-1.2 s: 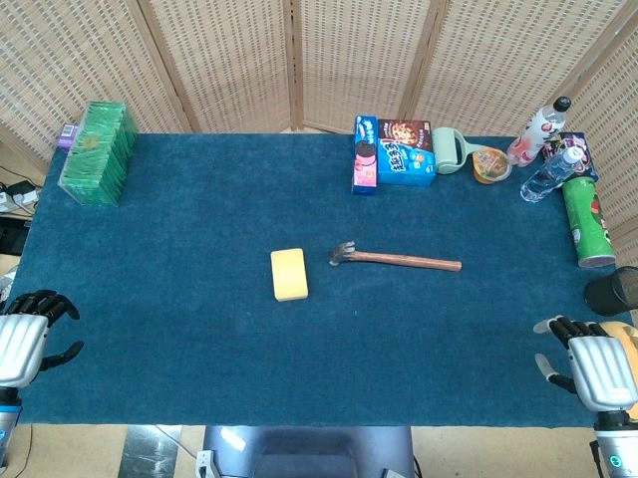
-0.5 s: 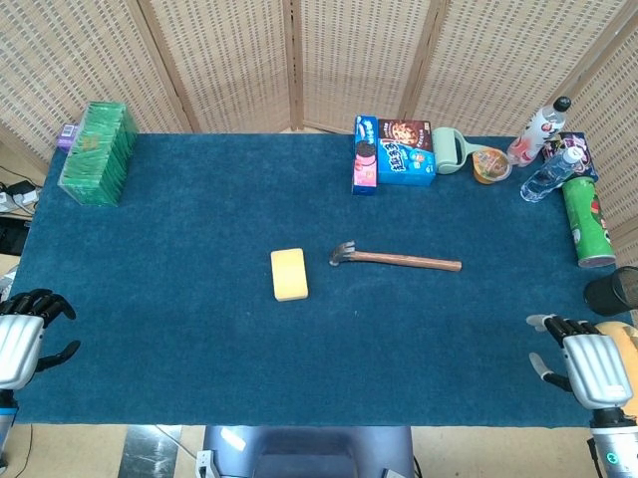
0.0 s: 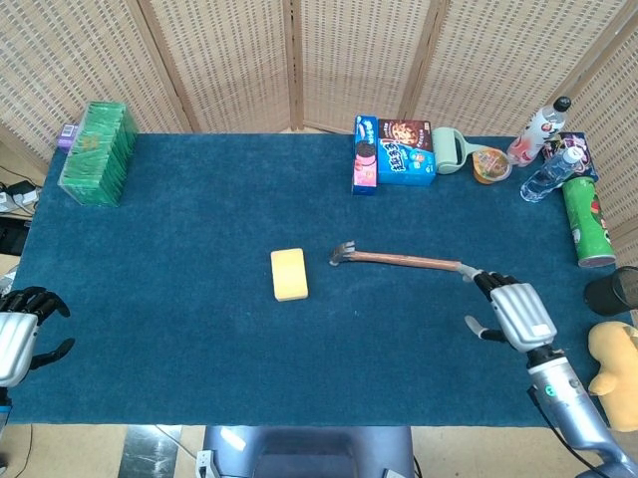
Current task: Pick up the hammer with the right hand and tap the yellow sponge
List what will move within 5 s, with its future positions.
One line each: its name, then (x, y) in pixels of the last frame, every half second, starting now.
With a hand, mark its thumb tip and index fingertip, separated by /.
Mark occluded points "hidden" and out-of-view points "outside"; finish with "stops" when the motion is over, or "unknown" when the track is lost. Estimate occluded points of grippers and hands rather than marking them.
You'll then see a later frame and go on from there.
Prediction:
claw hammer with wooden handle: (391, 258) (391, 258) (391, 258) (391, 258) (391, 262) (385, 262) (375, 268) (359, 280) (344, 286) (343, 289) (355, 284)
left robot hand: (74, 341)/(68, 316) (71, 338)/(66, 313) (68, 338)/(63, 313) (57, 342)/(50, 317) (43, 347)/(36, 322) (42, 350)/(34, 325) (46, 352)/(39, 326) (53, 352)/(46, 327) (54, 355)/(48, 330) (54, 357)/(48, 332) (60, 357)/(54, 332)
right robot hand: (467, 318)/(458, 267) (428, 293)/(416, 244) (409, 280)/(398, 234) (395, 273)/(388, 247) (386, 273)/(383, 256) (380, 272)/(373, 261) (372, 279)/(361, 270) (359, 292)/(347, 283) (343, 298)/(330, 289) (339, 300)/(328, 292) (349, 296)/(340, 288)

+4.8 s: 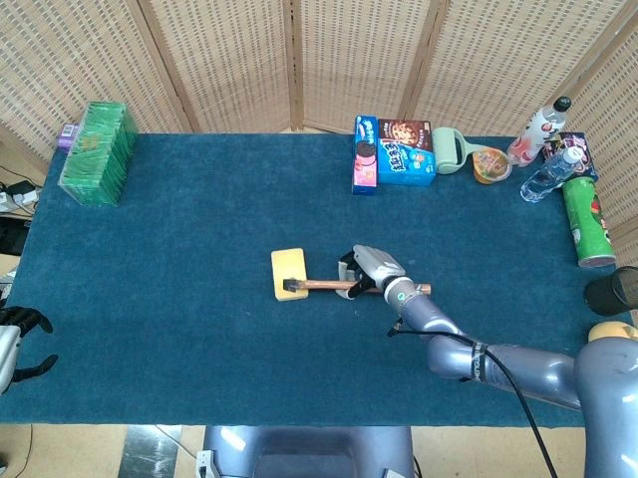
claw hammer with wooden handle: (353, 286) (359, 282) (360, 283) (369, 286) (348, 272) (371, 278) (410, 278) (417, 291) (407, 301) stops
left robot hand: (57, 356)/(51, 332) (65, 358)/(60, 334) (65, 361)/(60, 335) (59, 361)/(54, 337) (66, 362)/(62, 337) (69, 363)/(65, 338) (76, 363)/(73, 337) (75, 363)/(73, 338) (72, 360)/(68, 335) (66, 348)/(60, 323) (63, 340)/(55, 314)
right robot hand: (346, 297)/(338, 289) (353, 294)/(342, 286) (354, 295)/(343, 287) (361, 297)/(354, 289) (345, 285)/(335, 277) (367, 290)/(356, 282) (405, 289)/(396, 279) (409, 292)/(402, 264) (408, 279)/(405, 236) (441, 276)/(442, 252) (492, 301)/(494, 286)

